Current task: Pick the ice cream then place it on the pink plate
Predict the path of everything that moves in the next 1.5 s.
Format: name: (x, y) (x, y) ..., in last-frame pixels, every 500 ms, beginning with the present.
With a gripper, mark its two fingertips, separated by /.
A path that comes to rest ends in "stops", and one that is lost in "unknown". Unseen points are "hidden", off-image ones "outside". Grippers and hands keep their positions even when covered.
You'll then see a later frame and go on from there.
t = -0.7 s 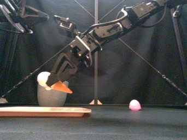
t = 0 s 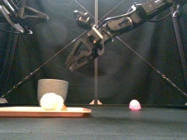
white ice cream cone: (53, 103) (73, 103) (75, 103) (76, 103)
right gripper: (66, 65)/(71, 70) (104, 18)/(104, 25) (132, 12)/(133, 14) (141, 14)/(141, 16)

